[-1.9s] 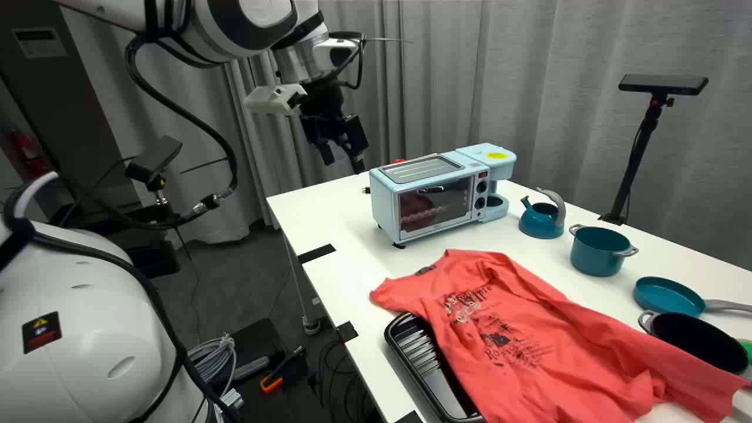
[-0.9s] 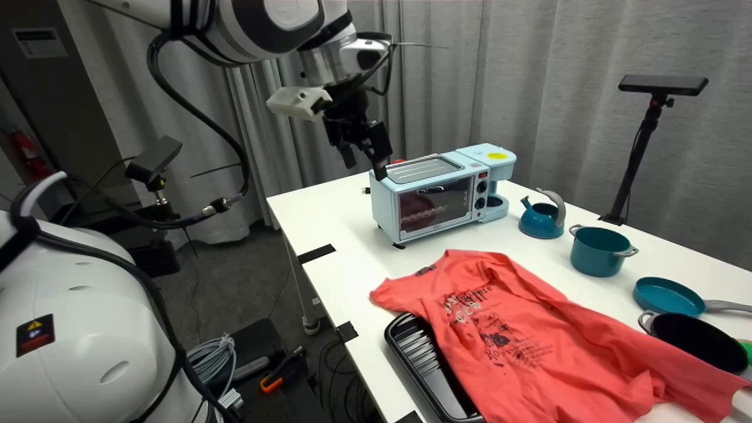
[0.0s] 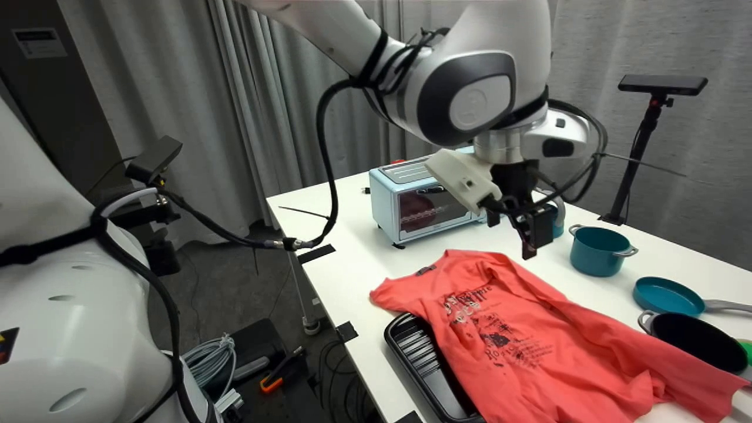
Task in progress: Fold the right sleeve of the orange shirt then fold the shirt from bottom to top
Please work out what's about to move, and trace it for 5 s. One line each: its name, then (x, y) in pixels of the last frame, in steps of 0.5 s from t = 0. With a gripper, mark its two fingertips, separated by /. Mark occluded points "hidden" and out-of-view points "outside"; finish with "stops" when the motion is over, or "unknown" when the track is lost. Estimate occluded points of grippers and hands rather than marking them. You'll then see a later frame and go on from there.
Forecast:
orange shirt: (541, 342) (541, 342) (541, 342) (541, 342) (541, 342) (541, 342) (541, 343) (539, 343) (533, 340) (523, 335) (518, 334)
gripper: (528, 255)/(495, 226) (611, 318)/(573, 276) (652, 341)/(609, 291) (651, 352)/(613, 302) (643, 358)/(617, 313) (636, 361)/(616, 319) (638, 353)/(622, 322) (638, 346)/(634, 337) (629, 335)/(628, 334) (607, 262)/(606, 261) (518, 207)/(517, 206)

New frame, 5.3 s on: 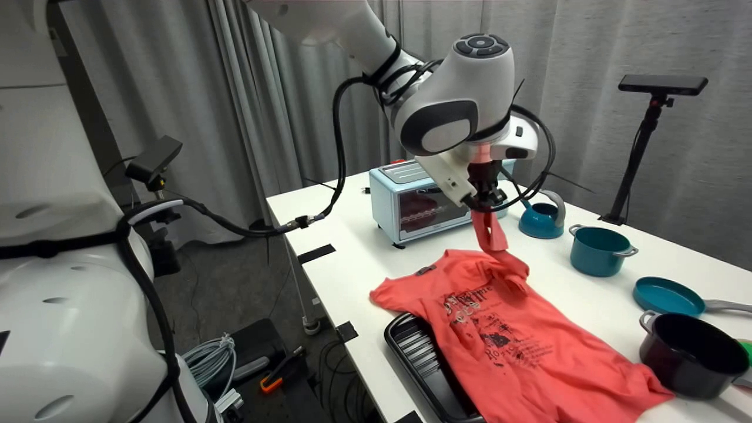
orange shirt: (515, 333) (513, 334) (512, 336) (512, 337) (512, 337) (512, 337) (512, 337) (513, 338) (517, 339) (518, 333) (499, 318)
gripper: (481, 207)/(481, 206) (450, 229)/(449, 228) (445, 240)/(434, 228) (494, 250)/(465, 222) (560, 301)/(530, 267) (600, 357)/(574, 317) (639, 391)/(611, 347) (651, 412)/(627, 375) (645, 393)/(638, 382) (646, 344)/(644, 342) (585, 248)/(583, 247)

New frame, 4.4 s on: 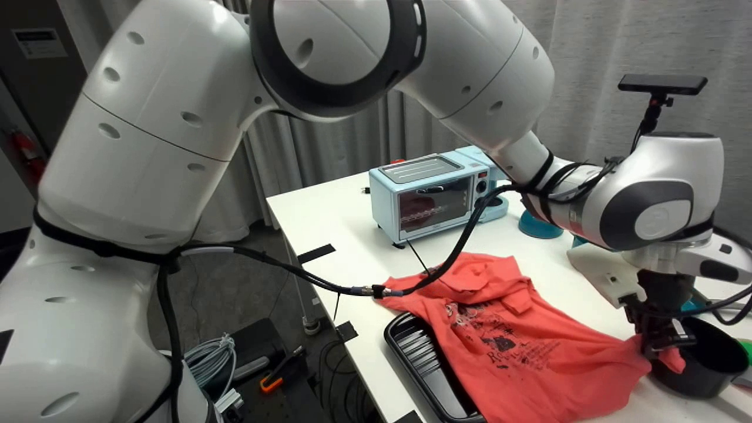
orange shirt: (522, 336) (503, 321) (484, 307) (468, 296) stops
gripper: (647, 359)/(645, 357) (601, 266)/(599, 264) (518, 208)/(517, 206) (481, 214)/(468, 205) (520, 231)/(489, 211) (533, 291)/(503, 265) (557, 326)/(526, 297) (586, 324)/(551, 296) (596, 323)/(560, 294) (583, 328)/(547, 300) (557, 320)/(519, 295)

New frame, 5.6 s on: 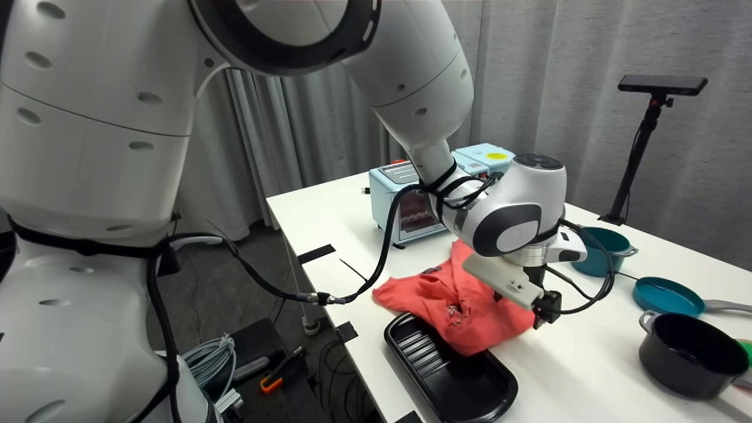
orange shirt: (468, 297) (468, 297) (469, 299) (469, 299) (467, 297) (463, 298) (459, 298) (454, 299) stops
gripper: (535, 325)/(499, 301) (549, 322)/(517, 303) (560, 339)/(527, 321) (547, 327)/(538, 322) (536, 301)/(535, 300) (480, 272)/(478, 272) (423, 264)/(422, 264) (385, 291)/(382, 291) (396, 273)/(369, 272) (435, 238)/(391, 238) (472, 185)/(423, 189)

